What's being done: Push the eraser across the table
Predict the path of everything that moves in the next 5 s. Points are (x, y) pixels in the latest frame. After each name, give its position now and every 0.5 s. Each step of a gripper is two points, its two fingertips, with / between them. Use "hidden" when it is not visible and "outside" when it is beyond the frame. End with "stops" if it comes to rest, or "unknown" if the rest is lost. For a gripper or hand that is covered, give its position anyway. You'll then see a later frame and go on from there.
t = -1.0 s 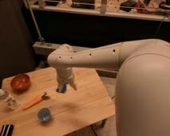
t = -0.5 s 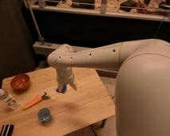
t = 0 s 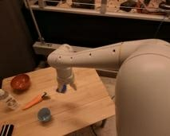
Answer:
robot's right gripper: (60, 90)/(76, 88) (60, 90)/(76, 88) (60, 90)/(76, 88) (60, 90)/(76, 88) (60, 90)/(76, 88) (60, 90)/(76, 88) (60, 90)/(76, 88) (60, 90)/(76, 88) (55, 90)/(71, 86) (44, 97)/(61, 90) (32, 116)/(46, 103)

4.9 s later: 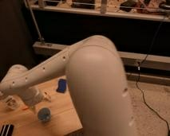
black and white striped eraser: (7, 131) (7, 131) (7, 131) (7, 131) (7, 131) (7, 131) (7, 132) (5, 133) (1, 134) hidden hidden
robot's right gripper: (34, 112)/(50, 100) (26, 120)/(30, 114) (20, 119)/(21, 118) (22, 122)/(23, 121) (20, 125)/(21, 123) (19, 128)/(20, 126) (17, 131)/(17, 129) outside outside outside outside

